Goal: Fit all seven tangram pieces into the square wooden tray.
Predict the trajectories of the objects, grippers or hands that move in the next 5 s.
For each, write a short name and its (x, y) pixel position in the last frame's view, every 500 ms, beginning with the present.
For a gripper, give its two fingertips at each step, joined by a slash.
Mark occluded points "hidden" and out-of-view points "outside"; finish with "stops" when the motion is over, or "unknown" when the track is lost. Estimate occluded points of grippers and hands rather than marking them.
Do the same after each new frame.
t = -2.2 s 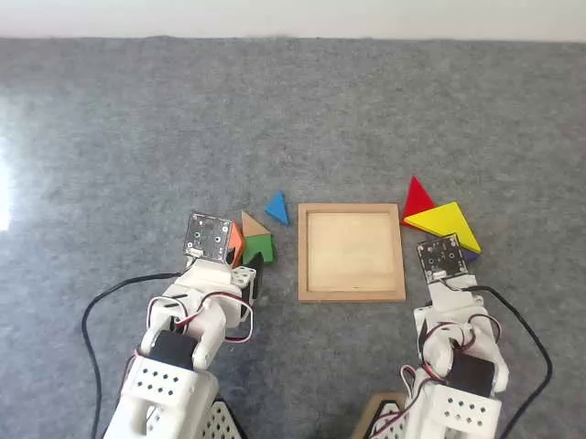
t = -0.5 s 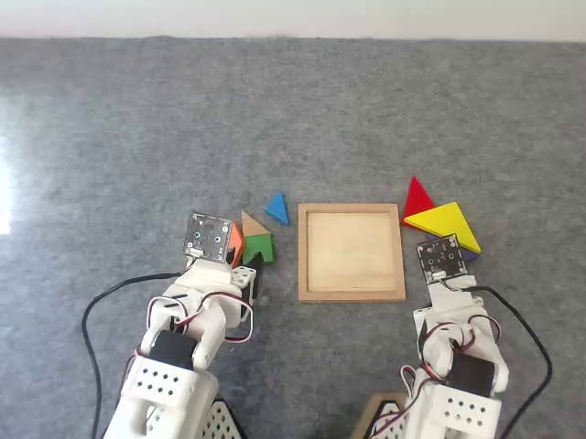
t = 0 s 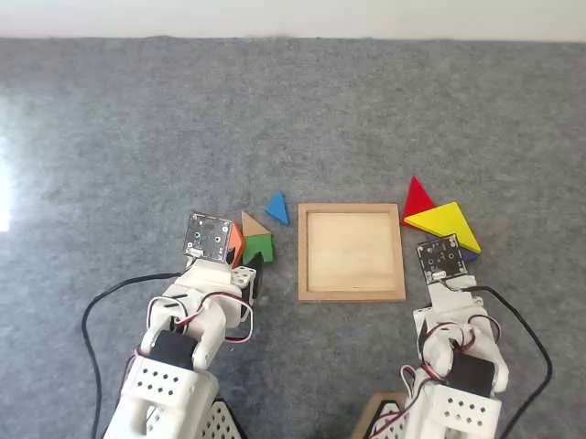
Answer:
large yellow triangle: (447, 224) (447, 224) (447, 224) (447, 224) (447, 224) (447, 224) (447, 224) (446, 224) (445, 227) (446, 229) (427, 228)
purple triangle: (451, 251) (451, 251) (451, 251) (451, 251) (451, 251) (451, 251) (451, 251) (451, 251) (451, 254) (451, 262) (450, 268)
right gripper: (432, 269)/(445, 266) (432, 269)/(445, 266) (440, 273)/(452, 264) (444, 242)/(458, 228) (441, 228)/(454, 205) (438, 234)/(450, 204) (442, 235)/(453, 204) (442, 235)/(453, 204) (440, 237)/(452, 206) (439, 238)/(455, 209) (417, 235)/(438, 212)

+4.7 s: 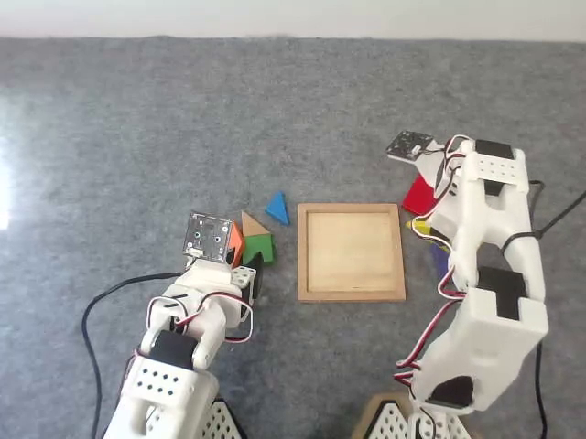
large yellow triangle: (446, 230) (414, 227) (353, 239) (317, 248) (319, 247) (323, 248) (331, 247) (342, 248) (334, 248) stops
right gripper: (439, 238)/(457, 210) (402, 233)/(425, 212) (337, 239)/(366, 231) (302, 246)/(332, 245) (306, 245)/(335, 245) (311, 248)/(340, 243) (316, 250)/(346, 242) (329, 238)/(363, 235) (319, 244)/(353, 238) (310, 248)/(345, 240) (356, 240)/(383, 238)

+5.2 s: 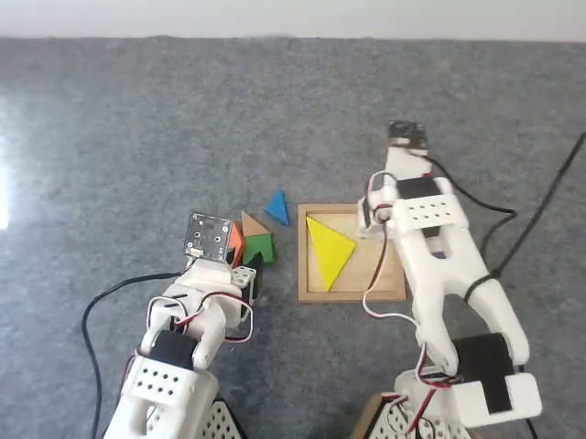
large yellow triangle: (331, 250) (331, 250) (320, 252) (312, 253) stops
large red triangle: (427, 202) (427, 202) (427, 202) hidden hidden (427, 202) (427, 202) (426, 202) (425, 202) (427, 201) (365, 201)
right gripper: (386, 237)/(409, 239) (368, 245)/(383, 243) (348, 253)/(358, 250) (365, 237)/(379, 234) (409, 209)/(431, 205) (408, 201)/(437, 188) (407, 201)/(436, 188) (408, 199)/(435, 190) (408, 196)/(433, 191) (410, 195)/(435, 190) (352, 210)/(370, 194)

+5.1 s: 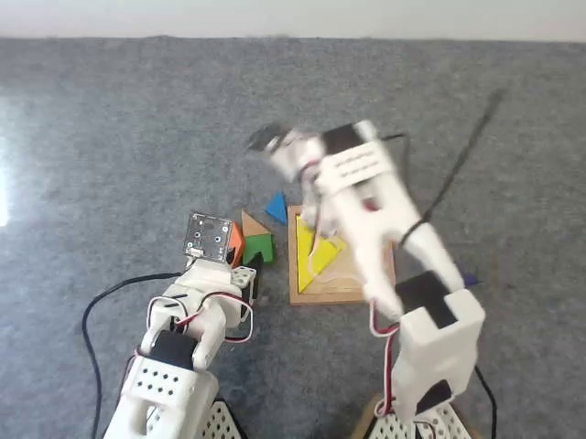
large red triangle: (353, 201) (346, 216) (343, 223) stops
right gripper: (341, 213)/(357, 195) (337, 230)/(346, 207) (337, 238)/(342, 213) (340, 239)/(342, 214) (340, 242)/(342, 213) (356, 226)/(364, 199) (373, 213)/(386, 190) (384, 221)/(398, 210) (378, 244)/(388, 239) (373, 240)/(382, 236) (379, 234)/(388, 230)

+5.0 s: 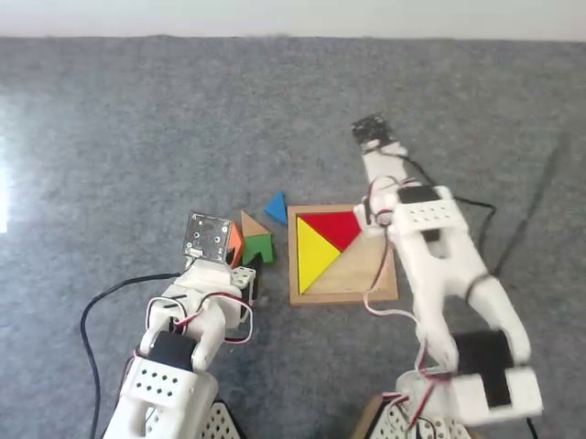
orange parallelogram: (231, 251) (231, 251) (231, 251) hidden hidden (231, 250) (231, 249) (227, 245) (214, 239) stops
left gripper: (233, 249)/(259, 253) (233, 249)/(259, 253) (233, 249)/(259, 253) (252, 256)/(277, 264) (229, 248)/(253, 258) (201, 234)/(223, 244) (213, 241)/(234, 254) (217, 242)/(235, 255) (204, 217)/(224, 230) (204, 223)/(227, 238) (205, 230)/(225, 246)
right gripper: (379, 234)/(388, 230) (437, 256)/(448, 255) (454, 265)/(465, 265) (455, 287)/(466, 286) (453, 288)/(464, 287) (451, 288)/(462, 287) (448, 288)/(459, 286) stops

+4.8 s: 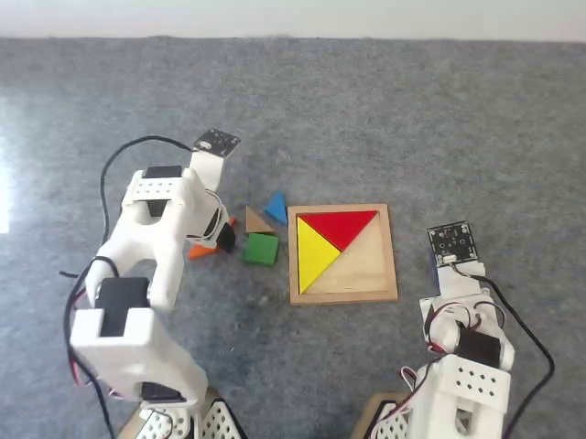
orange parallelogram: (211, 238) (209, 237) (273, 225) (353, 238) (370, 239) (375, 237) (376, 227) (376, 226) (376, 226) (375, 230) (374, 233)
left gripper: (205, 230)/(229, 248) (204, 230)/(219, 244) (267, 217)/(283, 230) (346, 232)/(361, 245) (363, 235)/(378, 248) (368, 234)/(385, 245) (369, 225)/(385, 236) (369, 224)/(386, 236) (368, 224)/(389, 237) (352, 220)/(373, 233) (336, 216)/(357, 229)
right gripper: (445, 288)/(456, 285) (445, 288)/(456, 285) (445, 288)/(456, 285) (469, 289)/(480, 289) (474, 289)/(485, 290) (474, 289)/(485, 290) (474, 289)/(485, 290) (474, 289)/(485, 290) (470, 288)/(481, 289) stops

